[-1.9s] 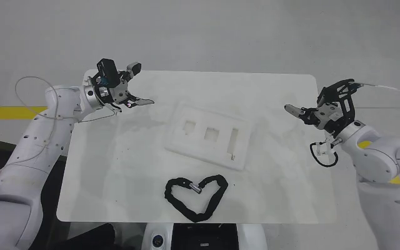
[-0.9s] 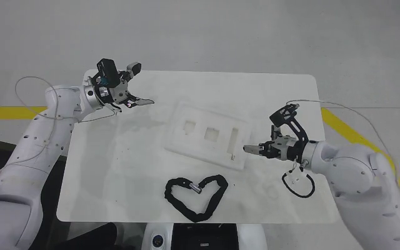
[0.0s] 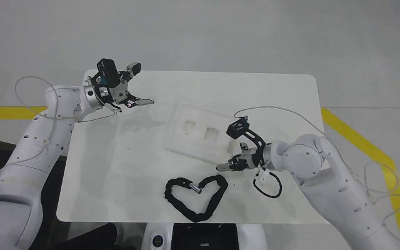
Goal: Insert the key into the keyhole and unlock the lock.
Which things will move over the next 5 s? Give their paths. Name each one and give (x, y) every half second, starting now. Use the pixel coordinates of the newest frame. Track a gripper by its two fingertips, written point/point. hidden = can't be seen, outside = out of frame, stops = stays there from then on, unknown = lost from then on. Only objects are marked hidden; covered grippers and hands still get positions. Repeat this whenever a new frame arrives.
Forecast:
small metal key: (233, 157) hidden hidden hidden hidden hidden (233, 150) (233, 148) (234, 147) (234, 147) (236, 143)
robot's right gripper: (216, 170)/(239, 151) (217, 167)/(233, 154) (225, 162)/(234, 155) (237, 150)/(237, 150) (240, 145)/(241, 144) (230, 153)/(254, 134) (228, 153)/(249, 136) (233, 146)/(246, 134) (228, 148)/(239, 138) (227, 151)/(235, 143) (233, 146)/(233, 146)

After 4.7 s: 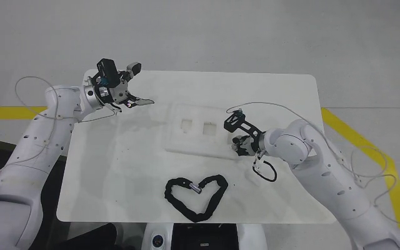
small metal key: (234, 147) (238, 140) (241, 132) (245, 128) (248, 129) (252, 130) stops
robot's left gripper: (139, 64)/(153, 104) (139, 64)/(153, 103) (139, 64)/(153, 104) (139, 64)/(153, 104) (139, 63)/(153, 104) (156, 73)/(165, 116) (187, 126)/(179, 173) (194, 153)/(175, 192) (195, 156)/(176, 194) (199, 168)/(179, 206) (199, 174)/(179, 210)
robot's right gripper: (230, 149)/(233, 146) (234, 143)/(234, 142) (239, 134)/(239, 134) (243, 129)/(244, 129) (254, 130)/(254, 130) stops

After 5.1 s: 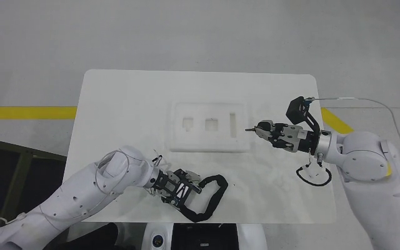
small metal key: (252, 130) (252, 130) (252, 130) (252, 130) (251, 131) (248, 132) (246, 134) (226, 152) (210, 153) (209, 148) (207, 144)
black chain lock: (196, 197) (196, 197) (196, 197) (196, 197) (197, 196) (197, 193) (198, 191) (190, 181) (189, 173) (189, 169) (189, 169)
robot's left gripper: (199, 174)/(178, 210) (199, 169)/(181, 206) (199, 170)/(183, 200) (200, 174)/(187, 196) (198, 178)/(189, 192) (197, 179)/(196, 181) (196, 165)/(195, 167) (190, 154)/(190, 156) (189, 145)/(190, 147) (189, 140)/(190, 142) (189, 140)/(190, 142)
robot's right gripper: (254, 130)/(254, 130) (254, 130)/(254, 130) (254, 130)/(254, 130) (254, 130)/(254, 130) (254, 130)/(254, 130) (254, 130)/(254, 130) (247, 134)/(247, 134) (228, 151)/(228, 151) (212, 153)/(212, 152) (210, 146)/(211, 146) (211, 142)/(211, 142)

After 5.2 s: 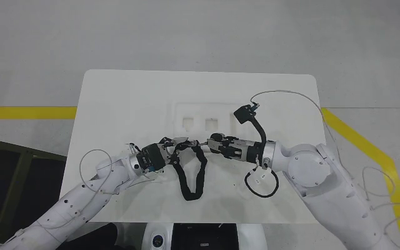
robot's right gripper: (206, 143)/(207, 143) (202, 143)/(202, 143) (203, 141)/(203, 141) (201, 141)/(202, 141) (201, 142)/(202, 142) (200, 142)/(201, 142) (194, 144)/(198, 143) (201, 142)/(219, 133) (209, 142)/(216, 137) (211, 142)/(211, 142) (208, 142)/(208, 142)

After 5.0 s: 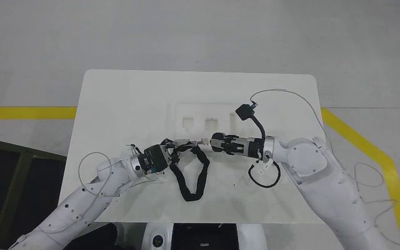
small metal key: (202, 142) (202, 141) (203, 139) (203, 140) (204, 141) (205, 143) (205, 144) (205, 145) (193, 141) (178, 136) (162, 131)
black chain lock: (189, 170) (189, 170) (189, 169) (187, 168) (187, 168) (188, 169) (188, 170) (189, 170) (183, 169) (177, 167) (170, 165)
robot's left gripper: (191, 142)/(191, 144) (191, 141)/(191, 143) (191, 141)/(192, 143) (191, 143)/(191, 145) (191, 142)/(192, 144) (192, 143)/(192, 146) (192, 145)/(192, 147) (194, 145)/(194, 147) (195, 146)/(195, 148) (187, 145)/(187, 147) (150, 135)/(151, 137)
robot's right gripper: (208, 142)/(208, 142) (213, 136)/(213, 135) (214, 145)/(217, 134) (217, 157)/(223, 125) (213, 165)/(221, 119) (205, 165)/(210, 126) (200, 150)/(202, 140) (201, 147)/(202, 142) (199, 145)/(199, 144) (198, 153)/(205, 130) (211, 152)/(226, 121)

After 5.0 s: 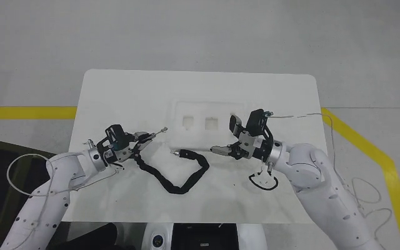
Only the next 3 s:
robot's left gripper: (150, 135)/(151, 137) (151, 131)/(152, 133) (145, 114)/(160, 146) (126, 88)/(147, 123) (116, 64)/(141, 99) stops
robot's right gripper: (211, 152)/(226, 121) (219, 147)/(235, 121) (227, 143)/(244, 118) (252, 121)/(278, 99) (269, 97)/(305, 78) stops

